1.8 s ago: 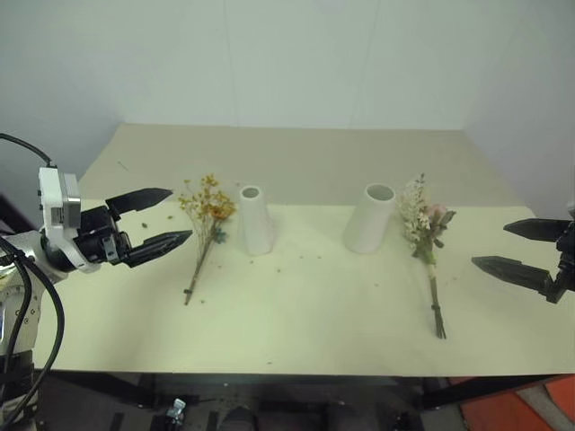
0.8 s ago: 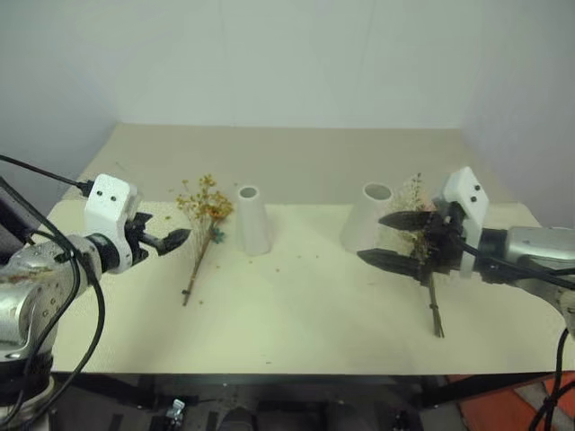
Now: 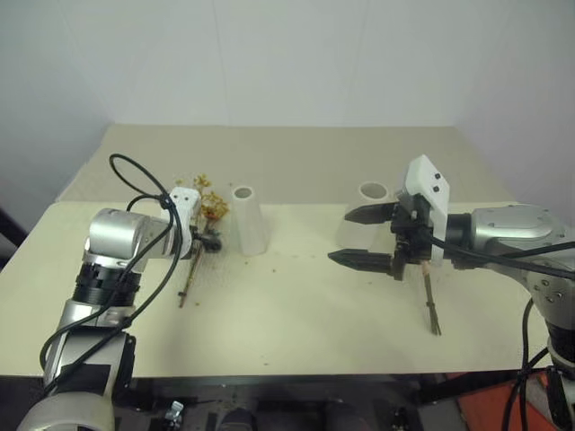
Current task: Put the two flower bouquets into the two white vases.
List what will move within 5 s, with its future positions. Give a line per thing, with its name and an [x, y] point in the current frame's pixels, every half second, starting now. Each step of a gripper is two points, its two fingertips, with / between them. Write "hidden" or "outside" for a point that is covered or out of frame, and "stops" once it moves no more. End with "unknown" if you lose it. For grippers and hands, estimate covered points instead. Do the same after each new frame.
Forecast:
yellow flower bouquet: [204, 226] [167, 161] [130, 96] [144, 56] [198, 47] [220, 50] [221, 65] [221, 87] [218, 101] [221, 124] [225, 145]
left gripper: [189, 232]/[221, 246] [167, 181]/[188, 190] [145, 131]/[155, 134] [166, 92]/[173, 94] [219, 82]/[225, 85] [240, 86]/[247, 89] [239, 104]/[245, 107] [236, 126]/[243, 130] [235, 140]/[241, 144] [232, 155]/[240, 166] [221, 169]/[233, 189]
right gripper: [343, 217]/[327, 255] [343, 217]/[325, 254] [342, 216]/[324, 253] [356, 219]/[333, 253] [373, 228]/[345, 260] [378, 231]/[348, 263] stops

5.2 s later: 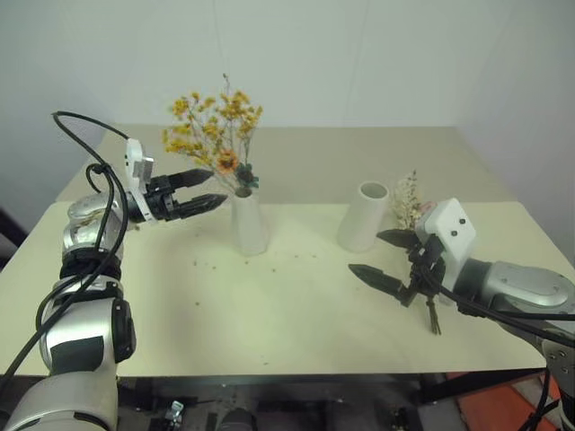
yellow flower bouquet: [226, 151] [240, 154] stops
pink and white flower bouquet: [424, 241] [424, 241] [424, 241] [424, 241] [420, 238] [433, 210] [502, 42] [456, 41] [430, 73] [404, 107] [385, 129]
left gripper: [214, 173]/[228, 197] [163, 190]/[175, 223] [227, 202]/[233, 249] [254, 192]/[264, 234] [261, 197]/[272, 242] [262, 197]/[274, 242] [256, 192]/[271, 231] [254, 187]/[272, 222] [258, 191]/[277, 227] stops
right gripper: [376, 234]/[348, 266] [377, 235]/[349, 265] [441, 252]/[411, 276] [427, 252]/[397, 264] [429, 259]/[413, 268] [438, 239]/[426, 246] [468, 90]/[461, 91] [419, 82]/[413, 79] [394, 125]/[387, 122] [388, 147]/[368, 146] [405, 161]/[367, 166]

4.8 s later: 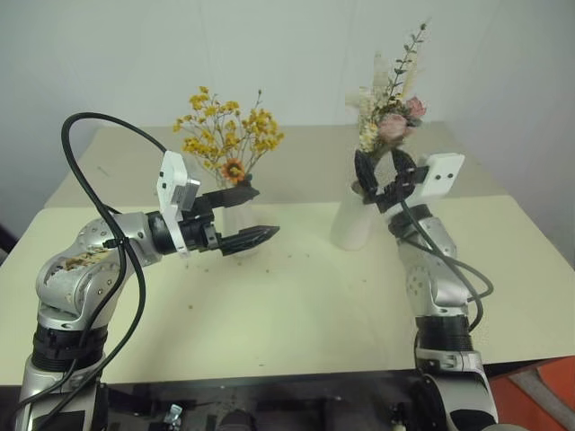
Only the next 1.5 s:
left gripper: [261, 192]/[280, 228] [261, 196]/[279, 233] [201, 203]/[218, 241] [173, 207]/[191, 246]
right gripper: [394, 148]/[356, 150] [422, 181]/[383, 189] [476, 205]/[442, 234] [500, 215]/[469, 252]

